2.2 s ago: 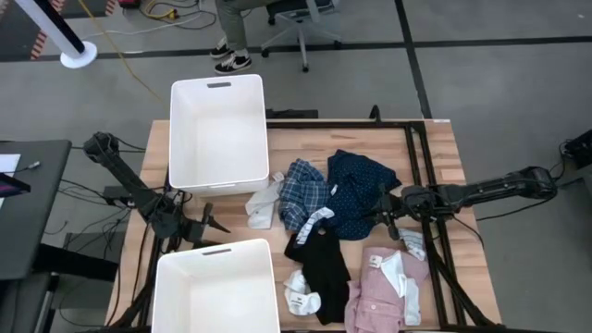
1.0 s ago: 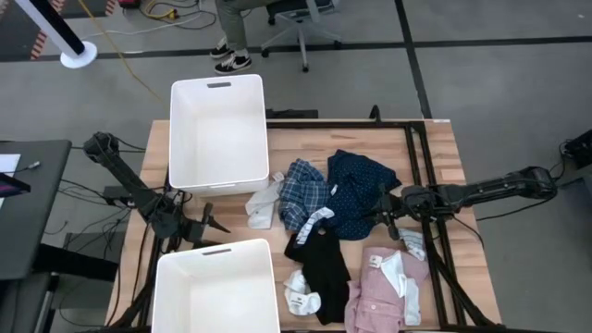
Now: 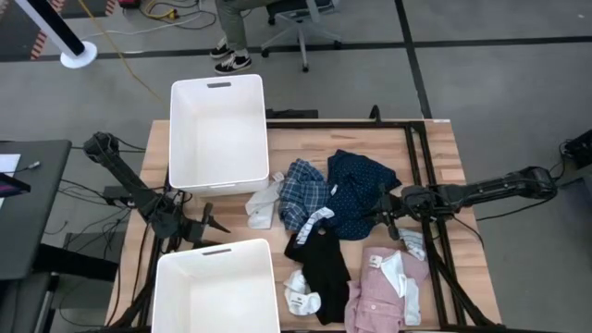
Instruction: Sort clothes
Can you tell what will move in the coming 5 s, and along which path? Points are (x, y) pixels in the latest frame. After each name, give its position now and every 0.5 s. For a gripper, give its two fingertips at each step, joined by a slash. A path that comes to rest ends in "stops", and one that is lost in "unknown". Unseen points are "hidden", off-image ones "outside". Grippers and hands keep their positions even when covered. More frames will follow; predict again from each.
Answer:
robot's left gripper: (230, 234)/(226, 245) (230, 234)/(226, 245) (230, 234)/(226, 245) (230, 234)/(226, 245) (230, 234)/(226, 244) (229, 237)/(225, 248) (231, 226)/(228, 239) (219, 213)/(219, 227) (211, 201)/(217, 212) (216, 191)/(223, 202) (262, 200)/(259, 207)

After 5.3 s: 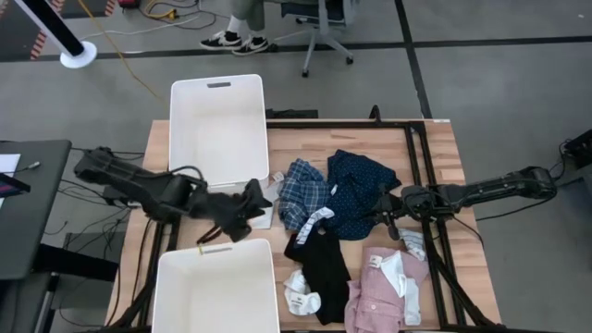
robot's left gripper: (272, 206)/(266, 212) (272, 210)/(263, 216) (271, 215)/(259, 221) (270, 216)/(259, 224) (272, 219)/(260, 226) (275, 215)/(264, 222) (272, 216)/(262, 223) (270, 216)/(266, 219) (270, 217)/(270, 217) (282, 211)/(282, 211) (276, 198)/(276, 198)

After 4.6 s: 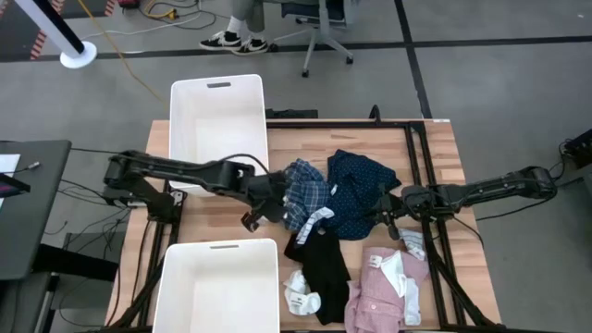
white sock: hidden (268, 201) (259, 202) (250, 203) (225, 220) (209, 251) (226, 266) (243, 271) (246, 269) (246, 269) (249, 276)
robot's left gripper: (282, 208)/(282, 208) (273, 197)/(273, 197) (259, 197)/(259, 197) (240, 197)/(240, 197) (209, 212)/(209, 212) (191, 247)/(190, 247) (224, 269)/(223, 270) (244, 273)/(244, 273) (250, 268)/(249, 268) (250, 265)/(247, 269) (255, 263)/(248, 274)

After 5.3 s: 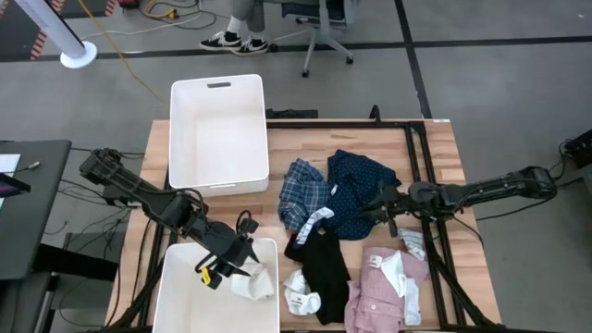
navy dotted shorts: (357, 193) (357, 193) (357, 193) (357, 193) (356, 193) (351, 191) (351, 192) (355, 197) (345, 196) stops
robot's left gripper: (258, 263)/(249, 275) (259, 262)/(251, 274) (260, 260)/(252, 272) (268, 244)/(261, 257) (266, 241)/(260, 254) (264, 241)/(258, 254) (264, 241)/(258, 254) (267, 241)/(260, 254) (276, 237)/(270, 250) (290, 207)/(288, 231) (314, 189)/(315, 224)
robot's right gripper: (360, 214)/(359, 210) (360, 209)/(359, 205) (358, 209)/(356, 195) (346, 214)/(345, 191) (347, 209)/(345, 188) (347, 206)/(346, 190) (347, 202)/(347, 200) (356, 201)/(356, 199) (353, 190)/(353, 187) (354, 193)/(354, 190) (353, 196)/(353, 193)

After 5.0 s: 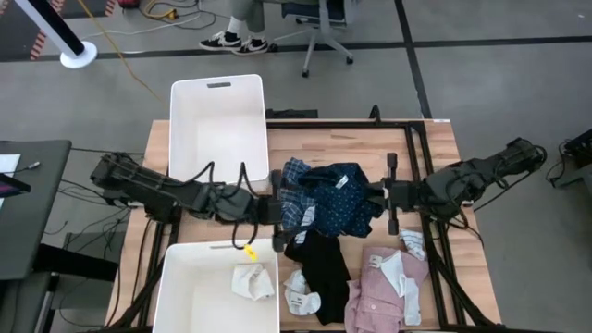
navy dotted shorts: (341, 199) (330, 209) (325, 215) (322, 217) (317, 213) (310, 205) (282, 173) (251, 140) (228, 125) (228, 125) (224, 142)
robot's left gripper: (314, 189)/(315, 224) (322, 181)/(323, 214) (330, 185)/(329, 218) (330, 206)/(329, 209) (319, 196)/(318, 200) (298, 183)/(298, 186) (266, 151)/(267, 155) (228, 122)/(230, 124) (212, 109)/(214, 111) (209, 105)/(211, 107) (224, 129)/(226, 131)
robot's right gripper: (353, 196)/(353, 193) (340, 206)/(340, 203) (329, 209)/(329, 205) (327, 210)/(327, 206) (339, 210)/(339, 195) (340, 207)/(344, 180) (342, 206)/(347, 181) (348, 206)/(353, 182) (348, 211)/(353, 187) stops

